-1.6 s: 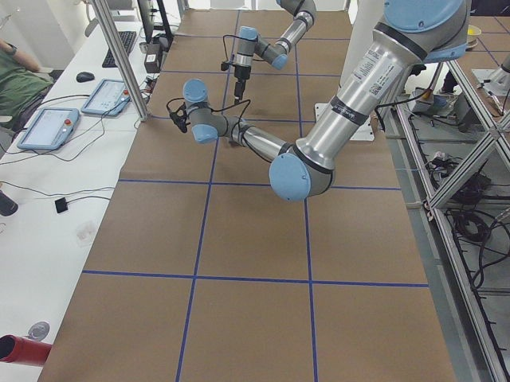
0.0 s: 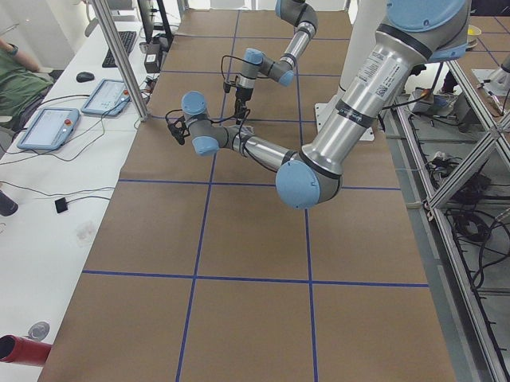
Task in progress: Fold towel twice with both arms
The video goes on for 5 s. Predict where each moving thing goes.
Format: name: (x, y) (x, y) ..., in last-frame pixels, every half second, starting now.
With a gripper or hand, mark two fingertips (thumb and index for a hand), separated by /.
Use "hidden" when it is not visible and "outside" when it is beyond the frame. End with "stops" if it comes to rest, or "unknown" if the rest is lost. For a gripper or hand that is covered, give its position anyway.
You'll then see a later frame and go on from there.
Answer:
human hand on the left: outside outside outside (13, 56)/(16, 60) (18, 69)/(19, 77) (18, 69)/(21, 76) (19, 69)/(24, 75) (20, 68)/(26, 74) stops
robot's left gripper: (204, 144)/(192, 127) (203, 145)/(191, 128) (202, 145)/(191, 129) (201, 145)/(190, 129) (200, 144)/(188, 128) (200, 144)/(188, 127) (200, 144)/(188, 127) (200, 144)/(188, 127) (211, 130)/(201, 113) (232, 123)/(224, 106) (241, 128)/(233, 112)
robot's right gripper: (237, 124)/(235, 118) (238, 126)/(236, 120) (240, 128)/(238, 123) (239, 126)/(239, 126) (239, 124)/(239, 124) (244, 121)/(244, 121) (248, 123)/(246, 121) (245, 120)/(242, 113) (231, 103)/(230, 98) (222, 88)/(221, 82) (221, 84)/(220, 78)

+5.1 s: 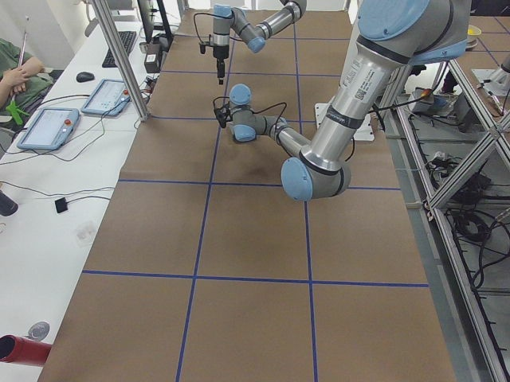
robot's left gripper: (241, 130)/(233, 114) (240, 135)/(232, 119) (238, 137)/(231, 121) (218, 136)/(211, 118) (186, 165)/(183, 145) (163, 209)/(169, 188) (165, 252)/(179, 230) (185, 274)/(199, 250) (196, 284)/(209, 259) (216, 273)/(225, 247) (231, 270)/(239, 243)
robot's right gripper: (221, 84)/(220, 78) (222, 84)/(220, 78) (221, 84)/(220, 78) (217, 75)/(217, 69) (214, 54)/(213, 46) (219, 32)/(216, 23) (231, 11)/(227, 3) (248, 6)/outside (249, 5)/outside stops

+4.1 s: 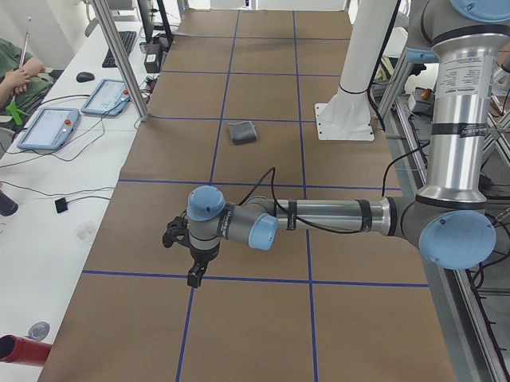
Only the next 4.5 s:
robot's left gripper: (198, 282)/(211, 257) (221, 273)/(230, 247) (233, 268)/(240, 241) (239, 263)/(245, 236) (239, 273)/(246, 245) (238, 275)/(245, 247) stops

